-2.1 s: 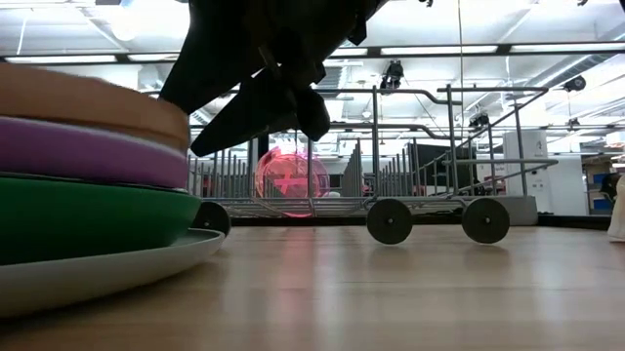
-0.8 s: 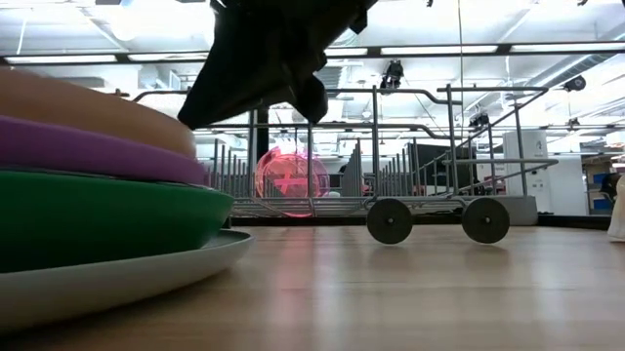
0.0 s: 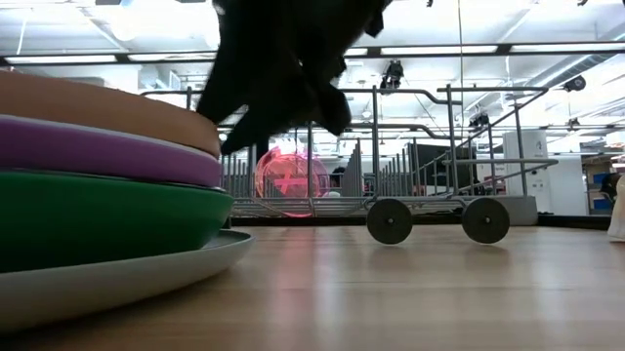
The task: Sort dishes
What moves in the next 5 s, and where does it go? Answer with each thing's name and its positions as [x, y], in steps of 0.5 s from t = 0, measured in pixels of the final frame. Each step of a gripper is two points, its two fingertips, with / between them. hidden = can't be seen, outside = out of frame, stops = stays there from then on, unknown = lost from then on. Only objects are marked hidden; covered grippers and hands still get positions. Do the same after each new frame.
orange divided plate: [78, 120] [88, 120] [108, 95] [112, 69] [116, 50] [133, 58] [137, 60] [238, 12] hidden hidden hidden
pale blue plate: [78, 148] [88, 146] [108, 115] hidden hidden hidden hidden hidden hidden hidden hidden
purple plate: [80, 160] [92, 159] [115, 135] [108, 120] [98, 113] [109, 142] [112, 149] stops
thin metal plate: [83, 187] [92, 187] [116, 183] [121, 180] stops
green plate: [86, 220] [93, 221] [116, 222] [122, 222] stops
wide white plate: [95, 273] [102, 275] [126, 281] [131, 283] stops
robot's left gripper: [15, 202]/[11, 205] [46, 210]/[44, 213] [61, 185]/[59, 187] [29, 125]/[27, 127] outside outside outside outside outside outside outside
robot's right gripper: [198, 131]/[223, 149] [186, 160]/[217, 178] [200, 166]/[202, 167] [186, 138]/[187, 138] [184, 105]/[184, 105] [207, 109]/[207, 109] [207, 89]/[208, 89] [226, 15]/[226, 15] outside outside outside

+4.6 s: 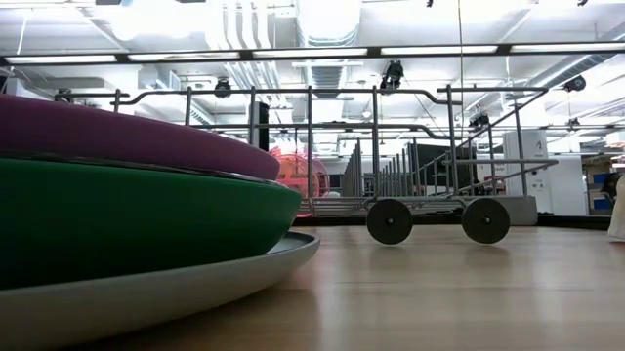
orange divided plate: hidden [301, 38] [298, 81] [294, 139] [294, 140] [292, 142] [290, 145] [286, 139] stops
robot's right gripper: outside outside [307, 60]/[307, 60] [295, 94]/[295, 94] [295, 97]/[295, 97] [295, 98]/[295, 98] [291, 106]/[291, 106] [290, 99]/[290, 99] [290, 94]/[290, 94] [285, 96]/[285, 96] [289, 88]/[289, 88]

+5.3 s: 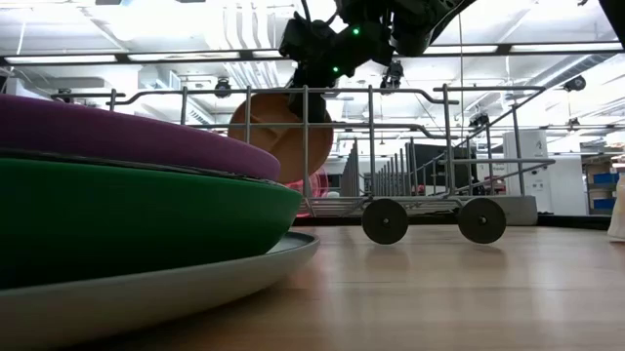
orange divided plate: [280, 137] [288, 146] [289, 147] [290, 148] [291, 148] [291, 149] [293, 150] [284, 113] [287, 115] [293, 138] [294, 144]
robot's right gripper: [286, 90]/[286, 90] [290, 103]/[290, 102] [290, 108]/[292, 101] [296, 109]/[299, 97] [298, 111]/[303, 99] [293, 114]/[297, 111] [299, 107]/[300, 106] [300, 87]/[301, 87] [296, 68]/[296, 68] [293, 94]/[293, 94] [293, 100]/[293, 100]

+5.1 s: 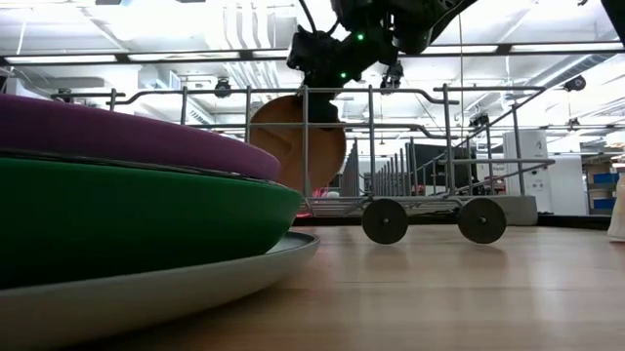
orange divided plate: [294, 144] [293, 144] [292, 145] [295, 150] [290, 143] [292, 152] [293, 153] [295, 154] [297, 156] [298, 157] [292, 156]
robot's right gripper: [294, 101]/[294, 99] [293, 89]/[293, 88] [290, 101]/[290, 101] [290, 106]/[291, 98] [288, 98]/[291, 84] [293, 110]/[297, 91] [298, 111]/[303, 87] [300, 113]/[304, 90] [301, 97]/[307, 77] [326, 109]/[337, 94] [316, 110]/[328, 96]

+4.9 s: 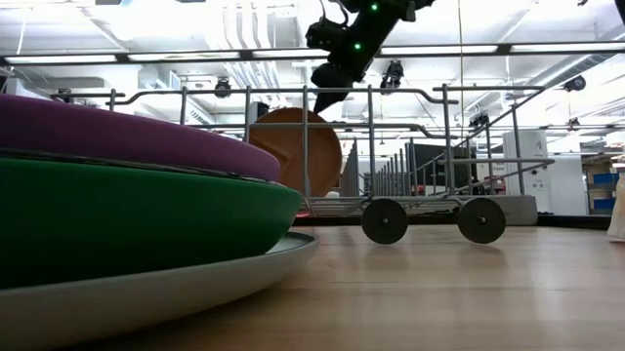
pale blue plate: hidden hidden hidden hidden hidden [112, 92] [115, 93] [117, 94] [122, 103] [125, 132] [127, 125]
purple plate: [112, 149] [112, 149] [112, 149] [112, 149] [112, 149] [115, 129] [117, 121] [117, 125] [121, 133] [123, 143] [129, 160]
robot's right gripper: [316, 111]/[328, 97] [335, 87]/[348, 73] [391, 30]/[396, 46] outside [393, 22]/[402, 94] [308, 103]/[338, 142] [290, 102]/[319, 135] [246, 46]/[284, 105] [222, 92]/[264, 146] [225, 121]/[243, 141] [234, 132]/[236, 133]

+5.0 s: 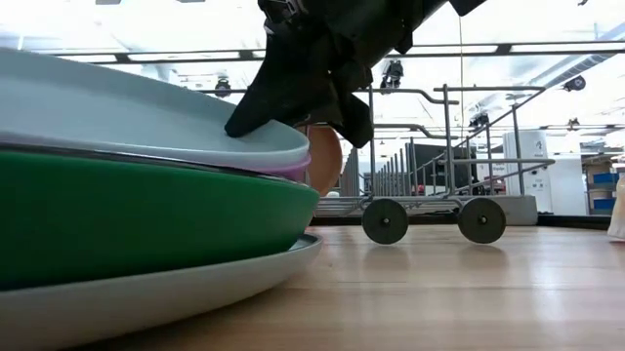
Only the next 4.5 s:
pale blue plate: [127, 125] [134, 104] [140, 81] [140, 81] [139, 105] hidden hidden hidden [123, 64] [124, 64]
purple plate: [129, 160] [135, 140] [139, 121] [140, 129] [135, 154] [127, 146] [122, 141] [126, 124] [132, 95] [133, 95]
robot's right gripper: [234, 132]/[236, 133] [235, 115]/[236, 116] [239, 96]/[240, 97] [238, 97]/[239, 99] [236, 104]/[238, 105] [219, 70]/[227, 80] [249, 95]/[266, 118] [312, 147]/[326, 162] [316, 135]/[330, 151] [289, 41]/[310, 84]

